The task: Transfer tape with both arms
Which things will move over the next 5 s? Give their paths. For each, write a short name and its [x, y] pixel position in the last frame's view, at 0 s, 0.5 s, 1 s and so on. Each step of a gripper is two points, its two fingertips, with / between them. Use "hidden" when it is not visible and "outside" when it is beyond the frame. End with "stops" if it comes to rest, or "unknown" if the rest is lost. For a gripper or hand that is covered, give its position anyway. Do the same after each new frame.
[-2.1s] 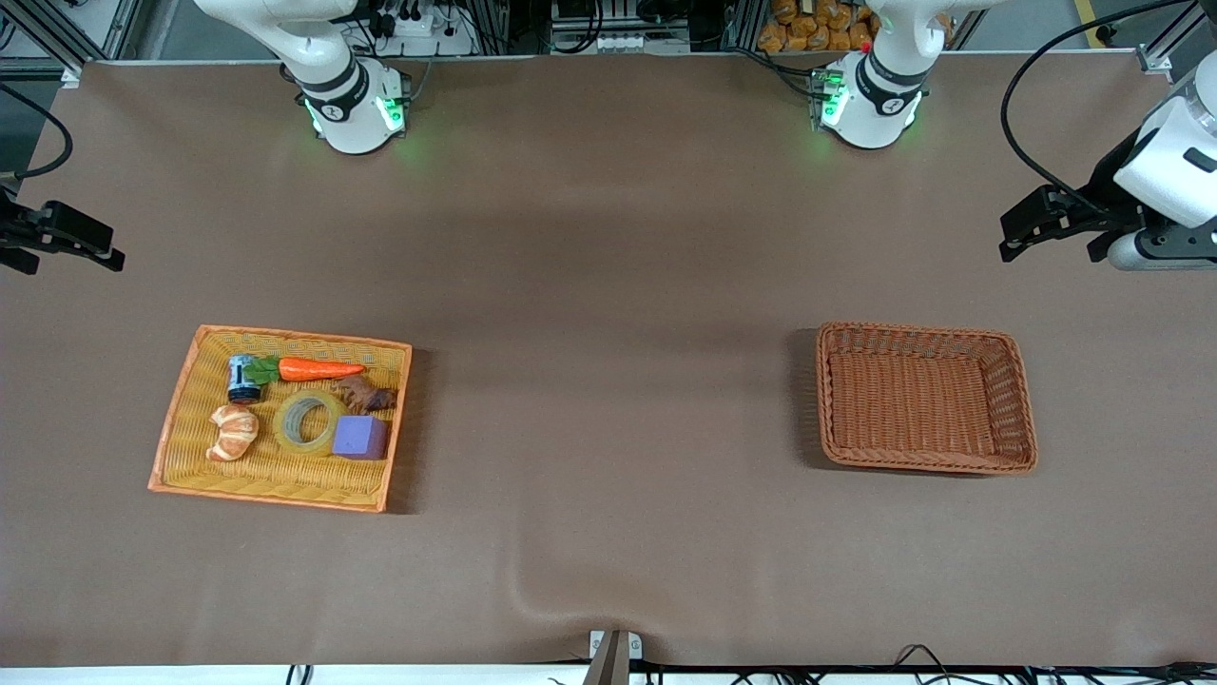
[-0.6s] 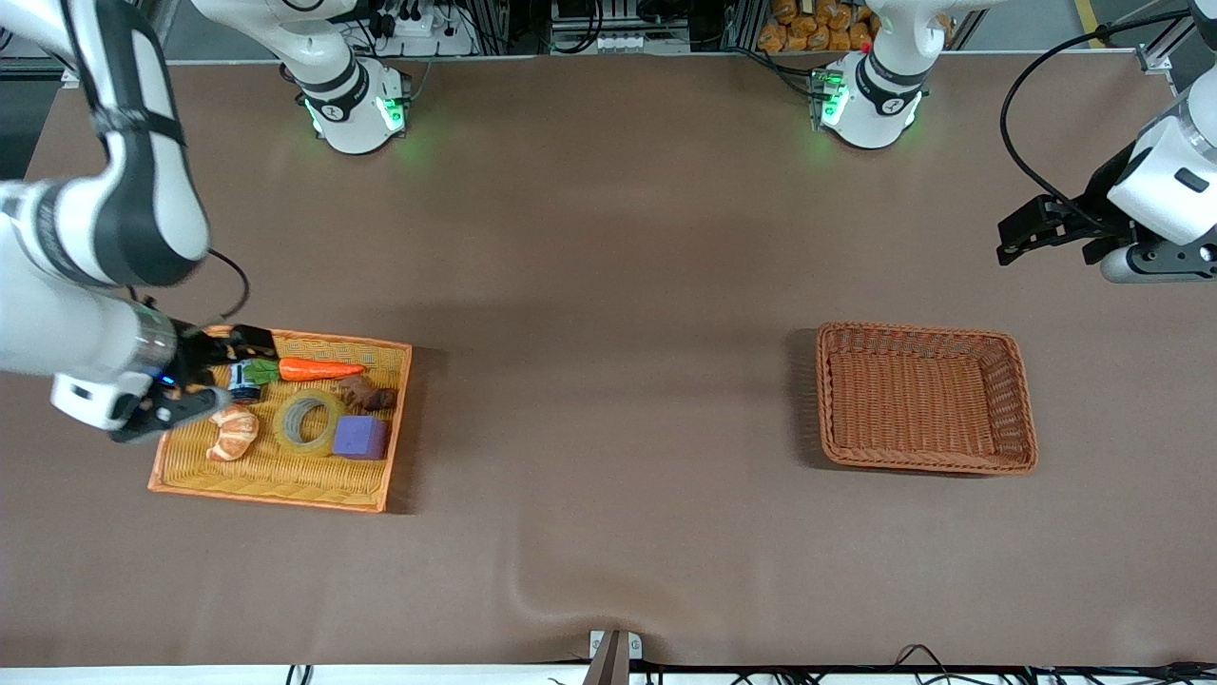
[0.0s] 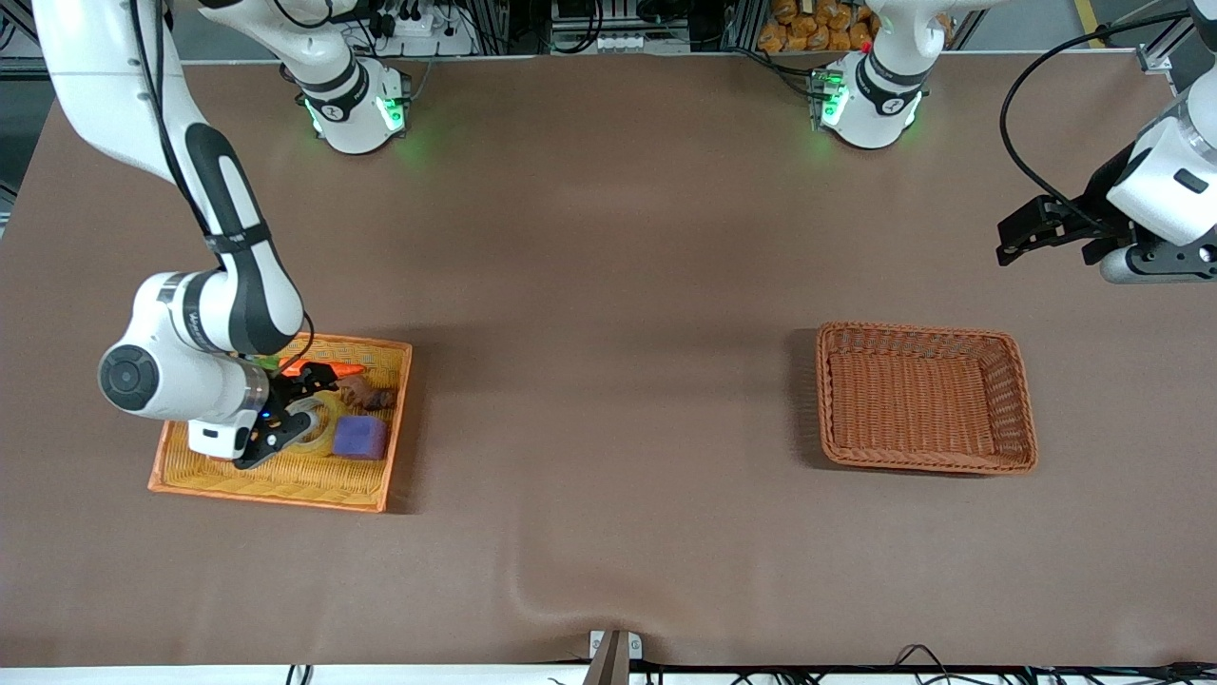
yellow tape roll: [308, 422] [308, 422] [308, 422] hidden [475, 356] [534, 351] [602, 346] [627, 344] stops
robot's left gripper: [1003, 259]/[1081, 258] [1002, 259]/[1080, 258] [1001, 260]/[1079, 258] [1000, 260]/[1077, 259] [999, 261]/[1077, 259] [998, 261]/[1076, 259] [998, 261]/[1076, 260] [998, 261]/[1075, 260] [998, 261]/[1075, 260] [999, 261]/[1076, 260] [976, 279]/[1051, 280]
robot's right gripper: [288, 415]/[331, 386] [312, 411]/[343, 390] [324, 408]/[335, 401] [302, 403]/[313, 395] [447, 352]/[460, 346] [614, 326]/[626, 322] [645, 334]/[656, 330] [597, 342]/[643, 328] [437, 361]/[499, 350] [218, 324]/[287, 318] [46, 256]/[121, 260]

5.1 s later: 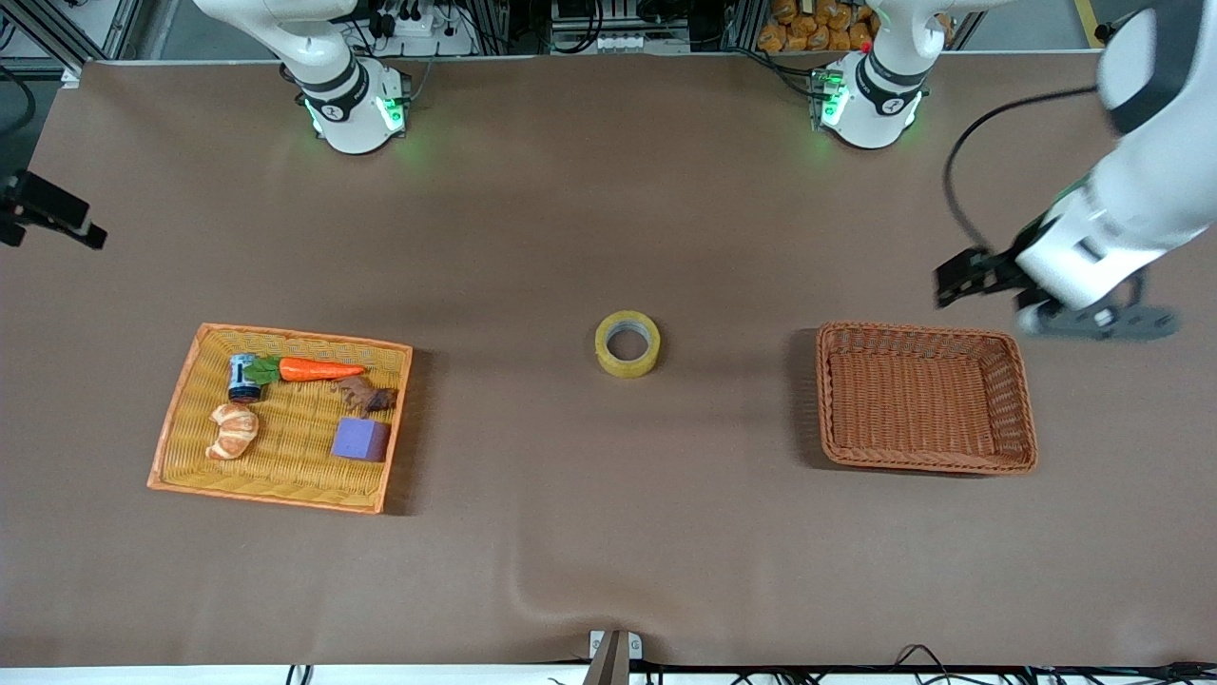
yellow tape roll: [627, 344] [627, 344] [627, 344] [627, 344] [627, 344] [630, 347] [732, 365] [877, 390] [888, 401] stops
robot's left gripper: [945, 299]/[1019, 302] [757, 347]/[819, 350] [623, 338]/[678, 339] [625, 346]/[676, 347] [627, 338]/[674, 339] [645, 341]/[657, 342] [706, 367]/[719, 366] [905, 391]/[918, 392] [911, 402]/[923, 403] [911, 403]/[924, 404] [926, 420]/[977, 423]
robot's right gripper: [27, 242]/[103, 244] [42, 221]/[117, 223] [48, 226]/[126, 228] [50, 228]/[128, 229] [51, 230]/[128, 231] stops

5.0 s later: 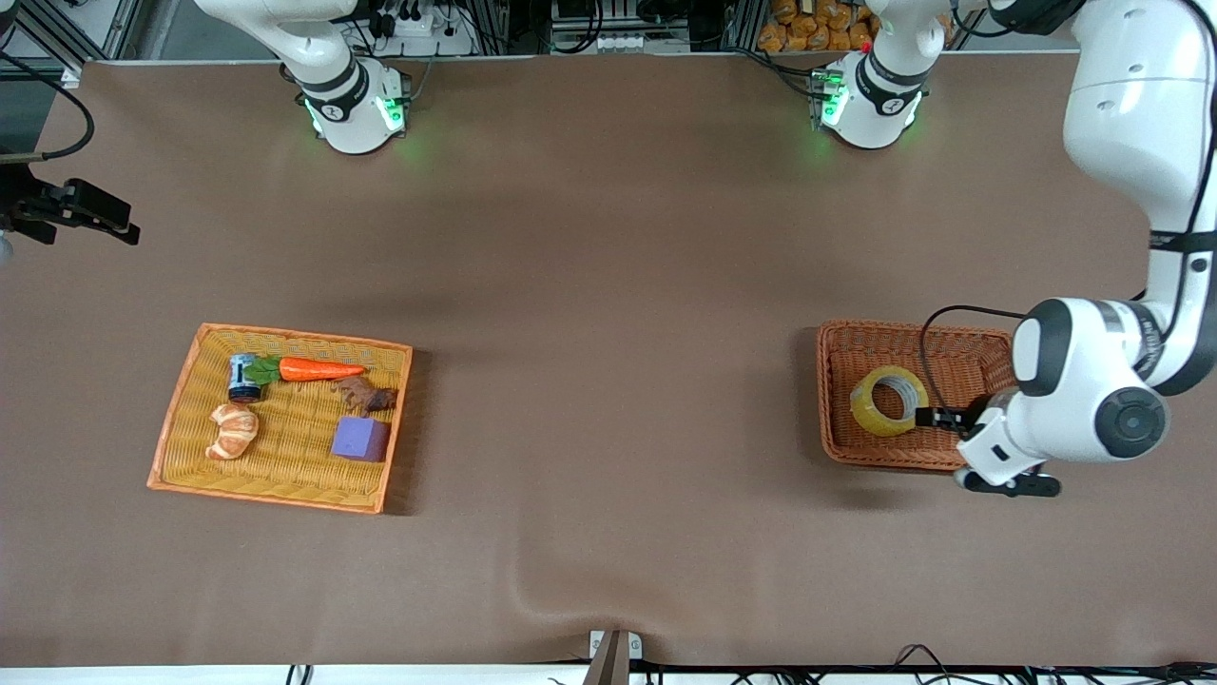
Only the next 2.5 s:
robot's left gripper: [922, 418]/[970, 421] [1008, 410]/[1080, 414] [1057, 324]/[1143, 325] [1042, 278]/[1130, 276] [1041, 263]/[1130, 262] [1048, 260]/[1136, 257]

